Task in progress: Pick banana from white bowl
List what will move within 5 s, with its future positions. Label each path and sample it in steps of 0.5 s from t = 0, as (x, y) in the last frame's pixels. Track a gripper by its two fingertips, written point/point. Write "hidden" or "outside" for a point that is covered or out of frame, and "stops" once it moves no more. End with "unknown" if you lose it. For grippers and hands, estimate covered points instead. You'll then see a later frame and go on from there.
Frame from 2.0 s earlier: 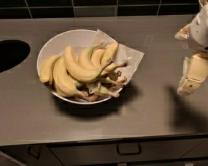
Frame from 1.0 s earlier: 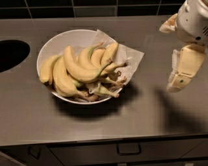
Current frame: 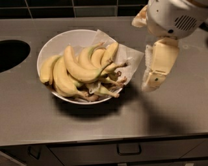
robot gripper: (146, 90)/(133, 24) (112, 92)/(106, 25) (92, 87)/(85, 28) (92, 89)/(85, 26) (94, 92)/(86, 25) (92, 88)/(85, 27) (91, 90)/(85, 30) (91, 94)/(86, 38) (88, 94)/(85, 44) (86, 92)/(84, 48) (86, 92)/(84, 50)

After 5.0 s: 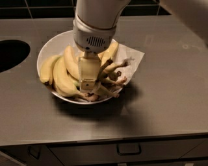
robot gripper: (86, 92)/(84, 50) (87, 95)/(85, 48) (88, 97)/(86, 47) (90, 95)/(89, 56) (91, 91)/(90, 62) (88, 89)/(88, 62) (87, 86)/(88, 62) (88, 86)/(88, 63) (89, 86)/(89, 64) stops

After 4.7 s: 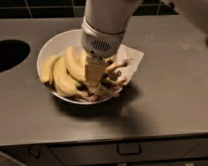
robot gripper: (91, 86)/(91, 66) (89, 87)/(90, 65) (88, 89)/(88, 64) (88, 87)/(89, 66) (88, 86)/(89, 67) (88, 85)/(89, 68) (88, 85)/(89, 68) (86, 88)/(88, 67) (85, 88)/(87, 67) (86, 86)/(87, 68) (86, 85)/(88, 69)

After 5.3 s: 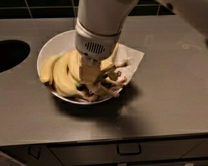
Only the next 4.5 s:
yellow banana: (86, 73) (86, 73) (86, 73) (86, 73) (86, 72) (87, 71) (88, 69) (97, 64) (102, 55) (105, 49)
robot gripper: (86, 85)/(88, 69) (87, 86)/(88, 70) (88, 86)/(89, 70) (88, 86)/(89, 70) (90, 85)/(90, 69) (93, 82)/(92, 67) (96, 79)/(95, 65) (108, 71)/(104, 57) (114, 60)/(109, 44) (117, 52)/(110, 35)

